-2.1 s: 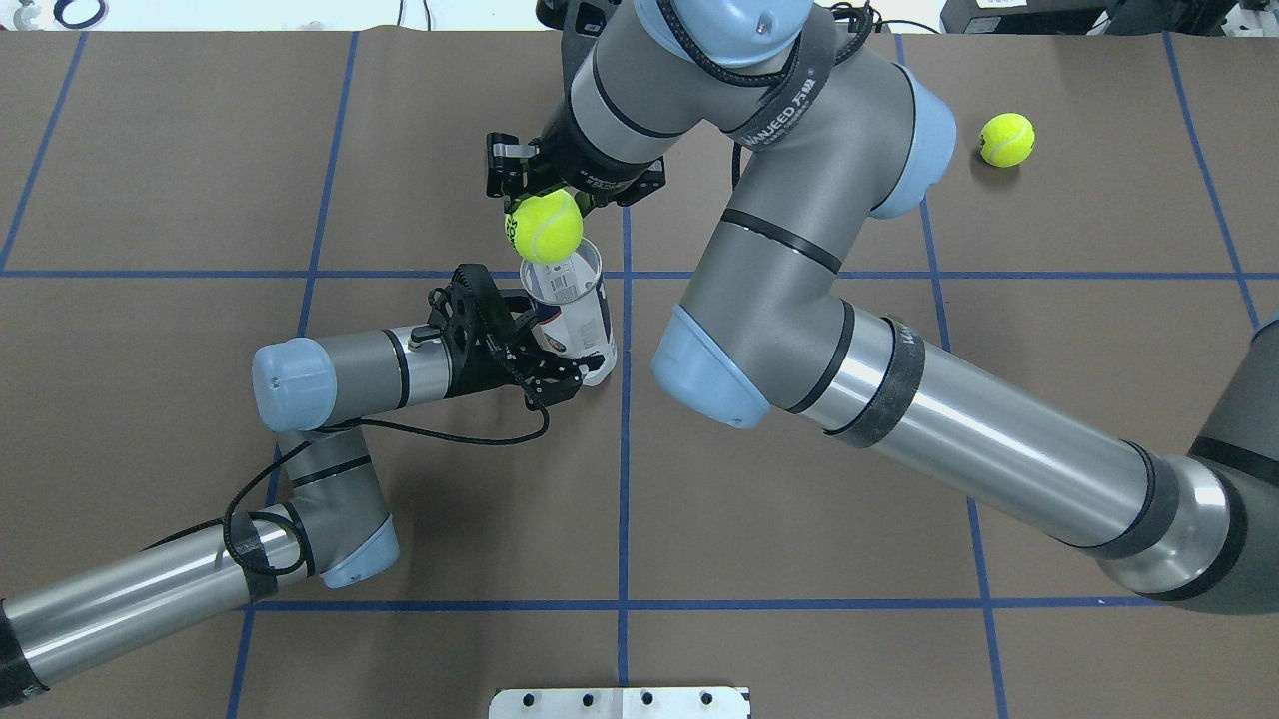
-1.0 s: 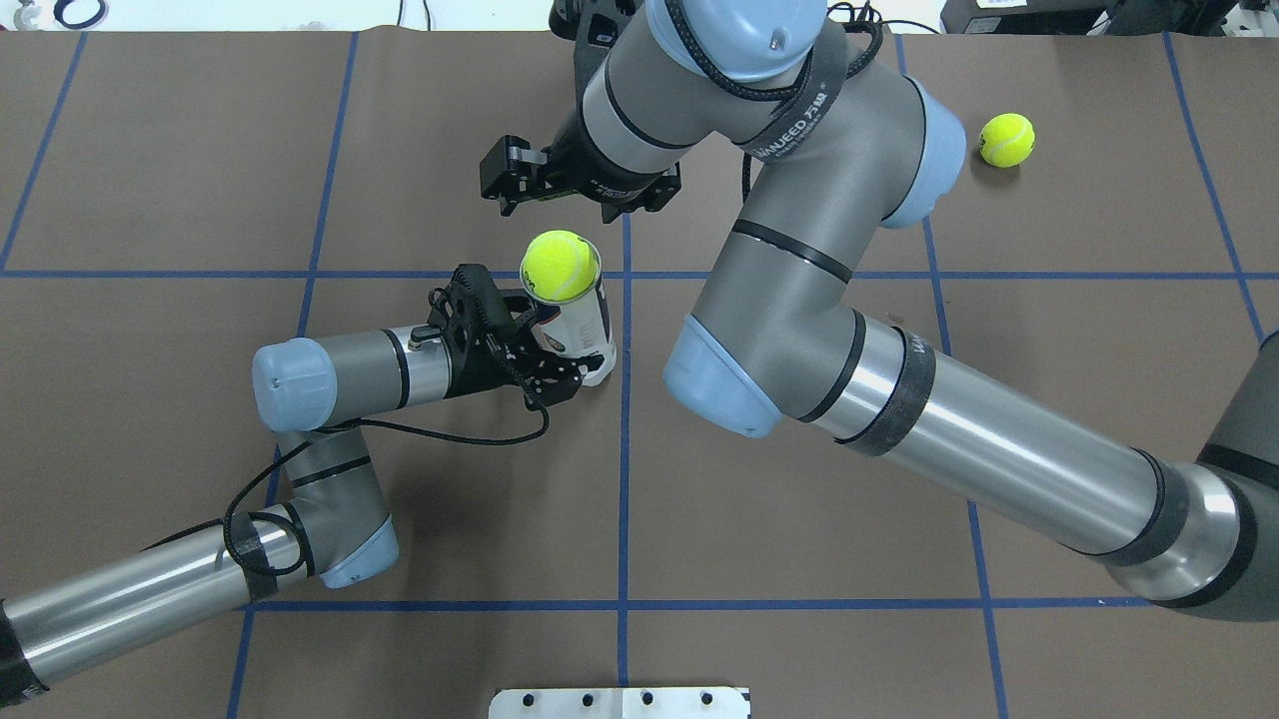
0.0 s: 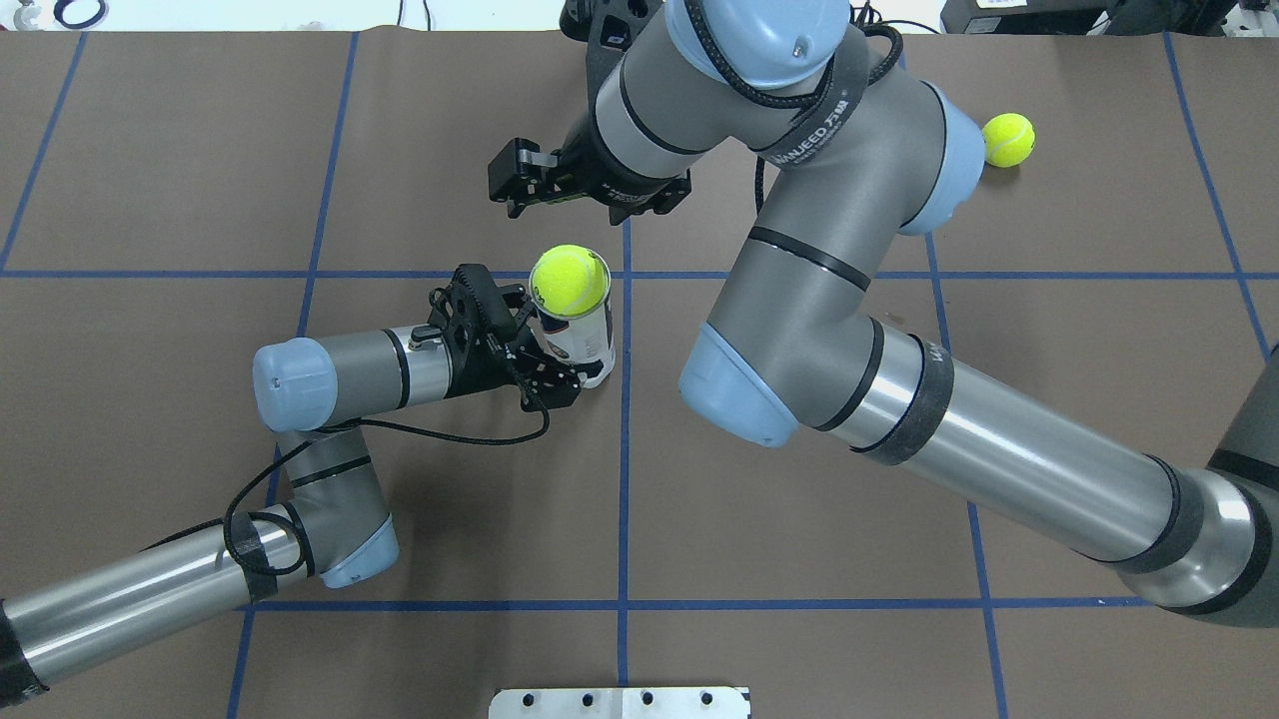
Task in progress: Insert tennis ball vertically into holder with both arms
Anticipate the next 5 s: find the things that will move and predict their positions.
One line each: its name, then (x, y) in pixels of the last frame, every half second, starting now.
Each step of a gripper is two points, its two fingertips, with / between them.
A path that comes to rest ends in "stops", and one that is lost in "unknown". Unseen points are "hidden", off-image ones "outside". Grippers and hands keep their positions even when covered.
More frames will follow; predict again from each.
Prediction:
robot's right gripper: (515, 206)/(607, 212) (523, 210)/(615, 216) (524, 210)/(615, 216) (539, 215)/(599, 219) (567, 218)/(567, 218) (559, 236)/(559, 236) (568, 253)/(568, 253) (568, 257)/(568, 257) (540, 255)/(592, 256) (533, 249)/(624, 251) (568, 232)/(659, 237)

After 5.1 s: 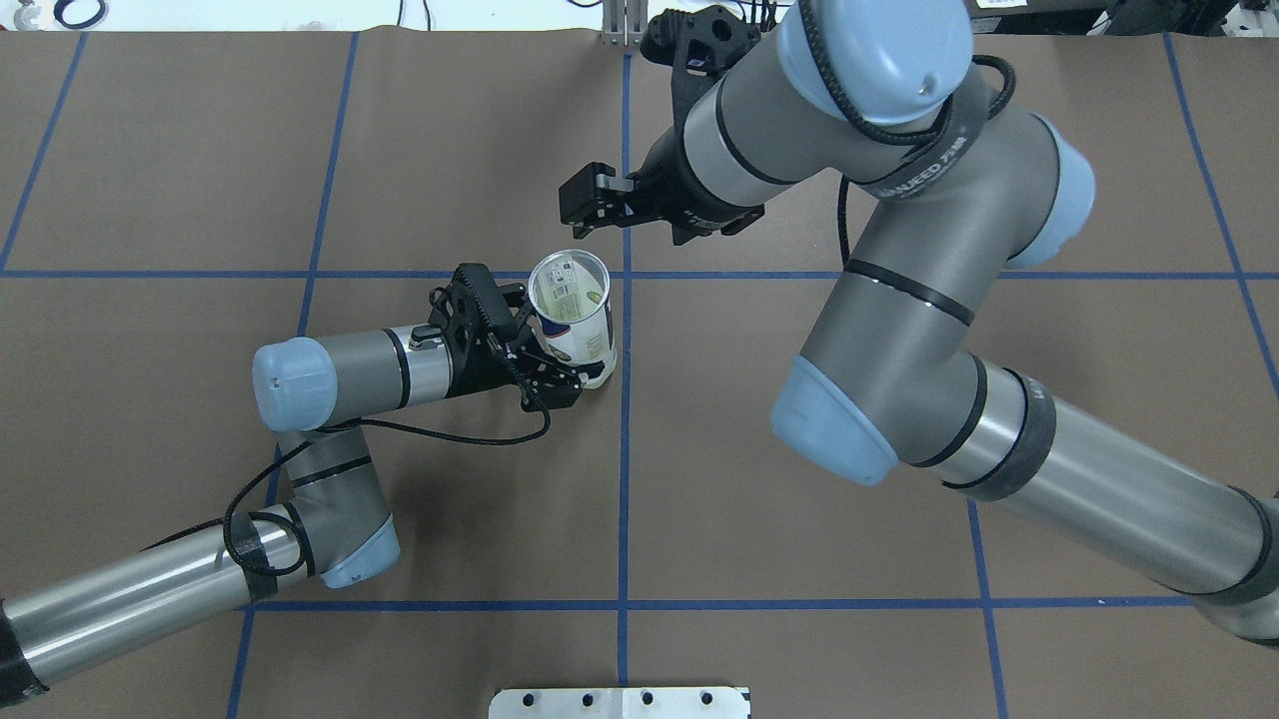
yellow tennis ball: hidden (1007, 140) (1007, 140) (1007, 140) (1007, 140) (1007, 140) (1007, 140) (1007, 140) (1007, 140) (1007, 140) (1007, 103)
robot's right gripper: (582, 225)/(673, 231) (753, 162)/(837, 174) (919, 118)/(999, 120) (983, 104)/(1055, 98) (995, 115)/(1065, 107) (983, 134)/(1051, 124) (988, 148)/(1055, 135) (984, 146)/(1052, 132) (976, 144)/(1042, 130) (978, 151)/(1042, 137) (984, 111)/(1032, 100)

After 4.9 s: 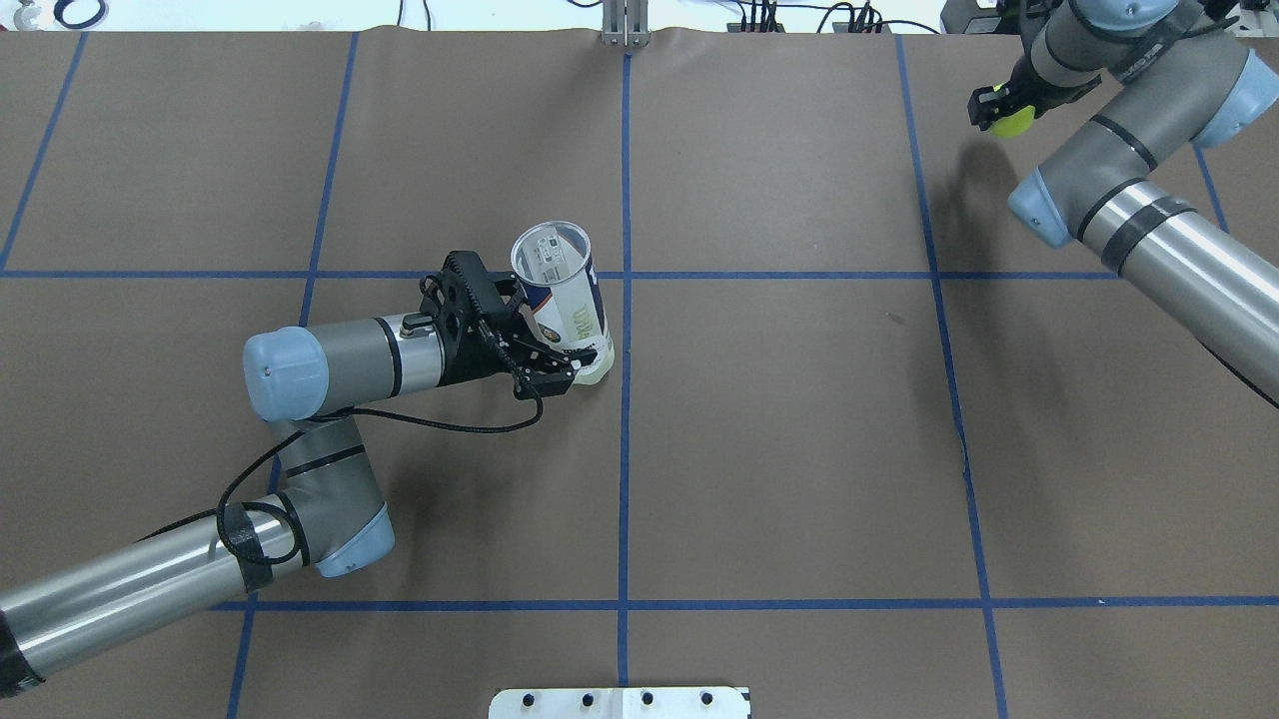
yellow tennis ball: (1009, 112) (986, 32) (810, 45) (697, 67) (663, 99) (609, 163) (581, 206) (572, 233) (570, 260) (577, 300) (580, 314)
robot's right gripper: (984, 121)/(1031, 110) (962, 37)/(1014, 29) (775, 52)/(834, 45) (660, 74)/(723, 69) (622, 111)/(685, 106) (569, 167)/(634, 163) (542, 214)/(607, 207) (533, 245)/(597, 236) (534, 256)/(598, 247) (516, 256)/(610, 247) (516, 256)/(611, 248)

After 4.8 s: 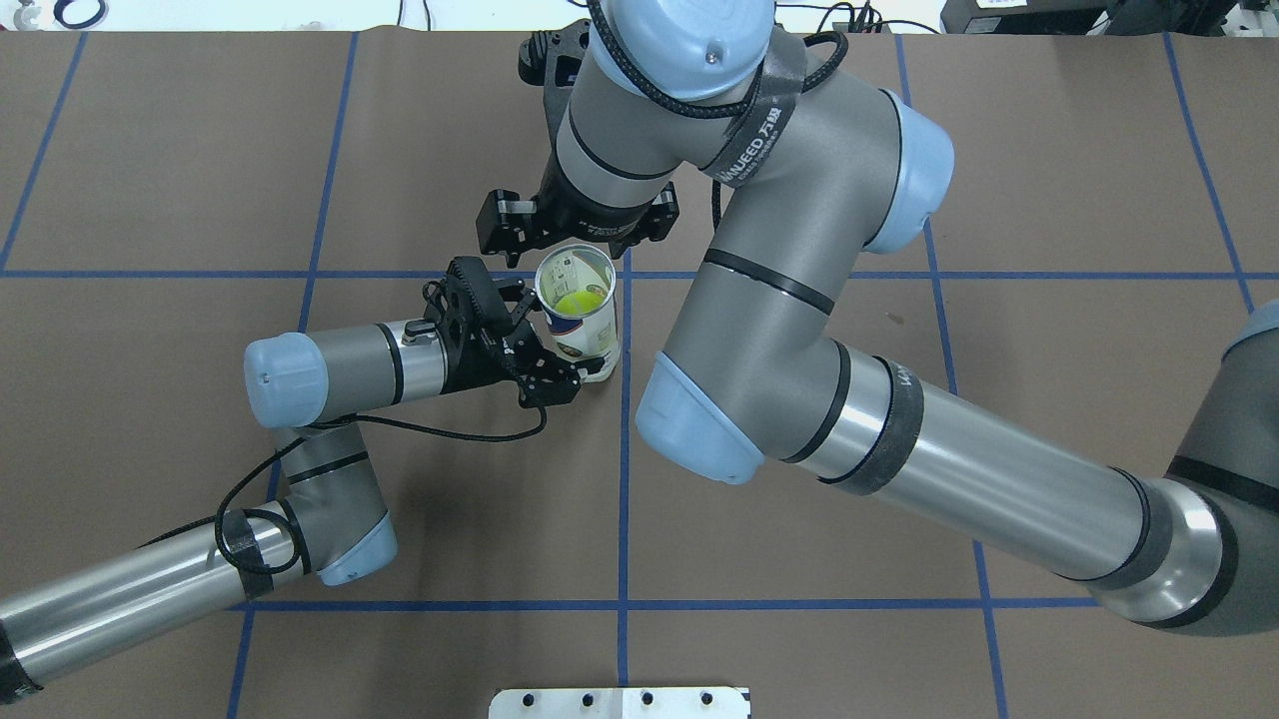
robot's left gripper: (567, 301)/(601, 362) (561, 302)/(595, 363) (512, 308)/(539, 371) (395, 218)/(424, 278) (193, 88)/(248, 131) (51, 79)/(124, 113) outside outside outside outside outside
robot's right gripper: (514, 256)/(608, 247) (523, 259)/(618, 251) (534, 264)/(628, 255) (663, 241)/(755, 238) (876, 192)/(963, 186) (1102, 155)/(1190, 143) outside outside outside outside outside

